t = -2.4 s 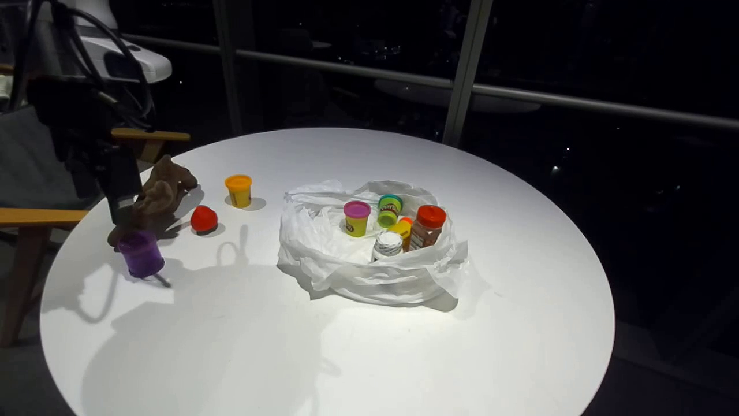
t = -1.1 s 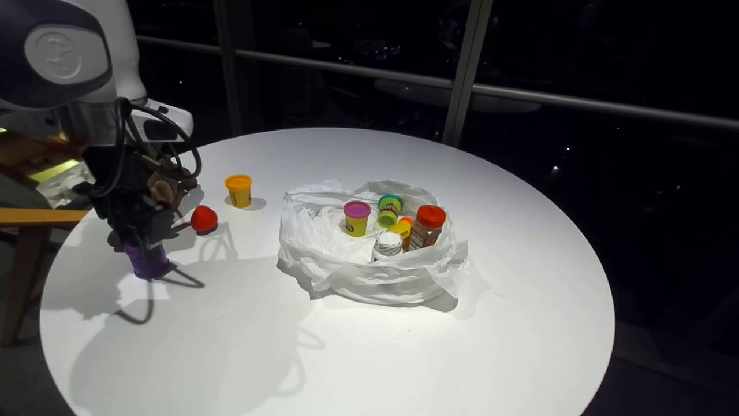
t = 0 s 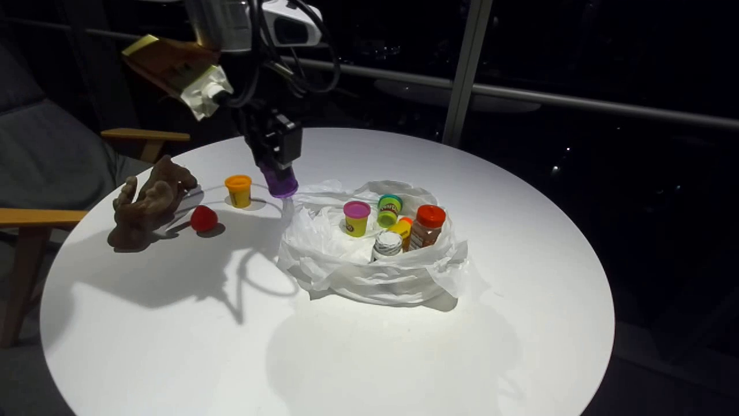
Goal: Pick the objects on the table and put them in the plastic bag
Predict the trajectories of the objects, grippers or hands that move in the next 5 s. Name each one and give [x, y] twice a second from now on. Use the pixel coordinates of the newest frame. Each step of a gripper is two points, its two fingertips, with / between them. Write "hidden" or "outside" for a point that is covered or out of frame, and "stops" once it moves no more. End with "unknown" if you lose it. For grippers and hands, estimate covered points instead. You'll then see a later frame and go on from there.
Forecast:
purple plastic cup: [277, 176] [332, 210] [351, 235] [360, 247] stops
red toy strawberry: [203, 220] [203, 220] [203, 220] [203, 220] [203, 220] [203, 220] [203, 220] [204, 219] [204, 217] [251, 214] [297, 210]
gripper: [283, 177]/[264, 165] [342, 211]/[323, 198] [365, 245]/[345, 229] [349, 197]/[313, 175] [252, 172]/[214, 154] [229, 206]/[190, 189] [218, 226]/[178, 209] [215, 226]/[176, 211] [214, 223]/[194, 216] [243, 193]/[224, 186] [320, 195]/[301, 185]

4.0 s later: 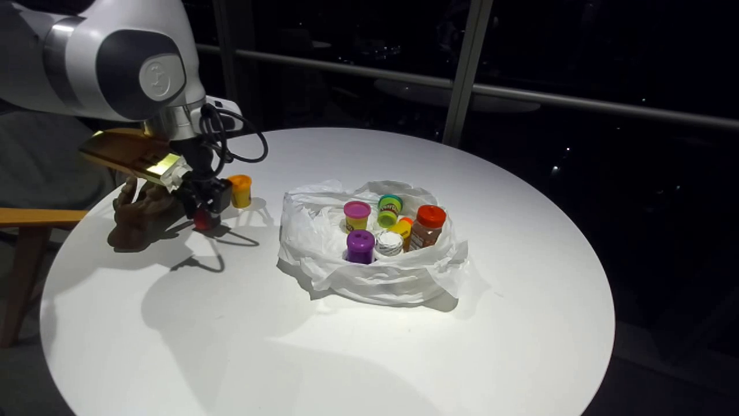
red toy strawberry: [204, 217] [251, 214] [297, 210] [326, 221] [330, 237] stops
gripper: [214, 223]/[194, 216] [243, 193]/[224, 186] [320, 195]/[301, 185] [335, 224]/[313, 212] [339, 191]/[303, 173] [280, 162]/[247, 145] [249, 167]/[219, 152] [245, 185]/[216, 170] [256, 186]/[227, 171] [259, 184]/[228, 169] [254, 185]/[221, 170]

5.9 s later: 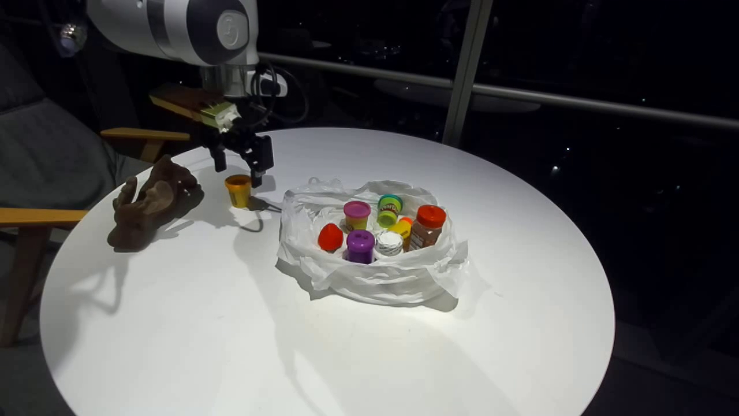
orange-lidded play dough tub: [239, 191] [239, 191] [242, 192] [247, 176] [267, 181] [291, 190] [314, 199] [318, 209] stops
gripper: [256, 185]/[223, 171] [253, 185]/[218, 173] [258, 193]/[236, 185] [260, 180]/[242, 173] [281, 173]/[265, 164] [312, 183]/[297, 175] [328, 198]/[313, 191] [332, 202]/[312, 192] [276, 144]/[247, 137] [210, 144]/[172, 138] [187, 163]/[140, 159]

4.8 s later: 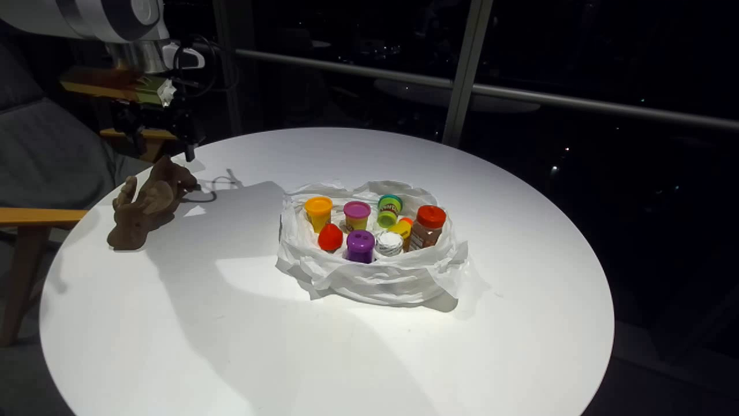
brown plush moose: [152, 203] [154, 203] [155, 203] [176, 178] [210, 136] [259, 131] [325, 168] [337, 187] [341, 202] [344, 216] [344, 216]
gripper: [190, 158]/[146, 152] [185, 171]/[136, 168] [193, 187]/[152, 185] [195, 173]/[181, 173] [212, 112]/[205, 113] [306, 104]/[298, 106] [355, 150]/[348, 153] [375, 174]/[369, 177] [370, 183]/[358, 189] [381, 167]/[352, 181] [384, 147]/[355, 161]

